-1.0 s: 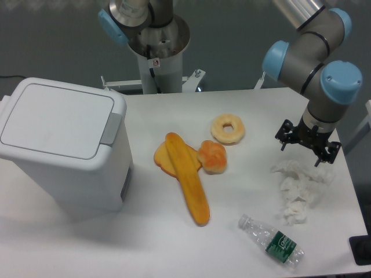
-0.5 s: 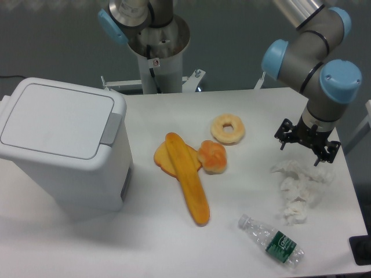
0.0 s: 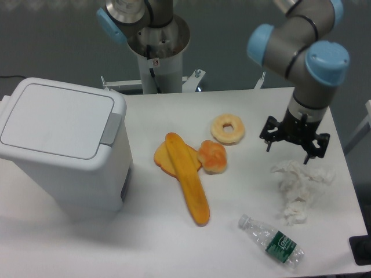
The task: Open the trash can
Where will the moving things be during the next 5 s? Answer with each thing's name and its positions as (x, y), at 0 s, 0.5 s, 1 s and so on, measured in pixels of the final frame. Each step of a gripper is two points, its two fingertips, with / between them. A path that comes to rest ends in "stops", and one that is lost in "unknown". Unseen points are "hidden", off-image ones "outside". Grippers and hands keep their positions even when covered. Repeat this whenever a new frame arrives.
gripper: (304, 162)/(270, 150) (280, 143)/(245, 132) (250, 134)/(215, 124) (186, 135)/(169, 131) (136, 127)/(128, 124) (120, 128)/(112, 125) (119, 134)/(111, 131) (120, 134)/(112, 130) (170, 133)/(138, 123) (235, 147)/(196, 139) (281, 156)/(247, 142)

